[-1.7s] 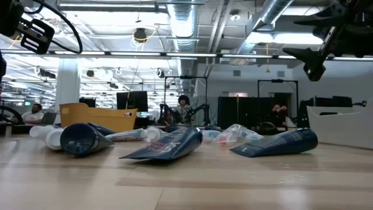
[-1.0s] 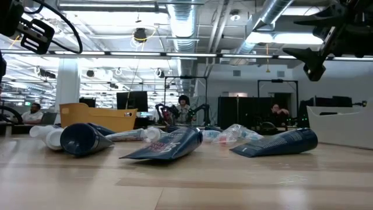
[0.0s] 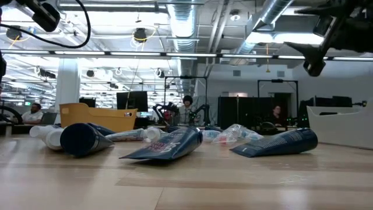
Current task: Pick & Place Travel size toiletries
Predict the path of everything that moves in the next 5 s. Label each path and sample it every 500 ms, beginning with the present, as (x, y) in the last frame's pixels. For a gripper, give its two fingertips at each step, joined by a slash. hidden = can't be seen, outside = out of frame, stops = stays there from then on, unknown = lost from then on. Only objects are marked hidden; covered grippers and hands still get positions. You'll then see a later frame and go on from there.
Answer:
dark blue tube: (214, 130) (214, 130) (214, 130) (214, 130) (214, 130) (214, 130) (214, 130) (216, 130) (228, 96) (271, 23) hidden
robot's right gripper: (293, 13)/(283, 41) (287, 18)/(280, 44) outside/(280, 15) (240, 37)/(247, 48) (214, 92)/(220, 90) (212, 121)/(216, 118) (209, 132)/(213, 130) (211, 134)/(213, 134) (218, 102)/(220, 102) (249, 28)/(251, 33) outside

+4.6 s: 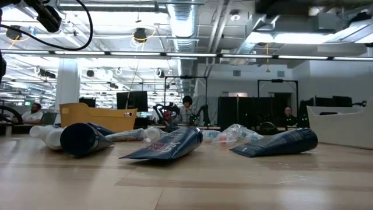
dark blue tube: (278, 143) (278, 143) (278, 143) (278, 143) (278, 143) (278, 143) (278, 143) (278, 143) (278, 143) (272, 144) (292, 79)
robot's right gripper: (264, 10)/(266, 17) outside outside outside outside (304, 40)/(283, 49) (306, 101)/(281, 104) (297, 126)/(272, 125) (314, 148)/(285, 144) (303, 151)/(288, 149) (295, 116)/(284, 118)

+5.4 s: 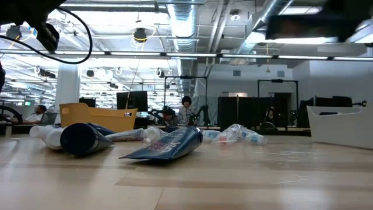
dark blue tube with pink lettering: (168, 145) (168, 145) (168, 145) (168, 145) (168, 145) (168, 145) (167, 145) (160, 146) (155, 147) (153, 146) (151, 146)
robot's right gripper: (353, 25)/(342, 42) outside outside outside (316, 69)/(299, 89) (208, 87)/(186, 91) (203, 136)/(173, 132) (192, 135)/(162, 129) (197, 157)/(166, 149) (181, 134)/(160, 130) (181, 127)/(146, 119)

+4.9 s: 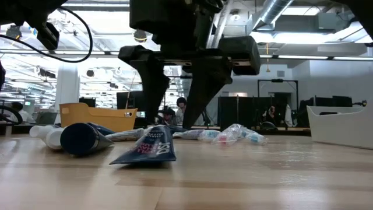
dark blue tube with pink lettering: (151, 146) (151, 146) (151, 146) (153, 146) (167, 128) (228, 54) hidden hidden hidden hidden hidden
robot's right gripper: (185, 128)/(152, 121) (182, 137)/(144, 128) (202, 157)/(161, 149) (198, 157)/(174, 153) (197, 152)/(182, 150) (244, 53)/(232, 62) outside outside outside outside/(355, 41) (219, 84)/(217, 87)

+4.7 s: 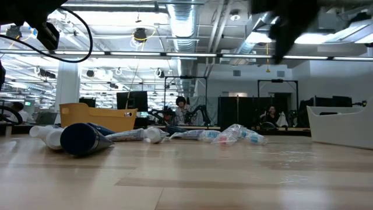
dark blue tube: (177, 130) (177, 130) (177, 130) (179, 131) (179, 128) (202, 113) (263, 89) (325, 65) hidden hidden hidden
robot's right gripper: (283, 55)/(275, 65) (188, 89)/(185, 89) (171, 116)/(165, 114) (170, 134)/(166, 131) (171, 134)/(170, 132) (171, 94)/(171, 95) (212, 47)/(212, 50) (293, 60)/(294, 65) (358, 71)/(363, 74) (357, 81)/(367, 80) (353, 99)/(361, 95)

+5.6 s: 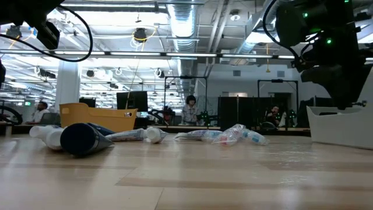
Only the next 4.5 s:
robot's left gripper: outside outside outside outside outside outside outside outside outside (101, 78)/(106, 70)
robot's right gripper: (342, 109)/(354, 102) (291, 70)/(303, 73) (199, 53)/(205, 60) (156, 92)/(170, 97) (112, 74)/(132, 89) outside outside outside outside outside

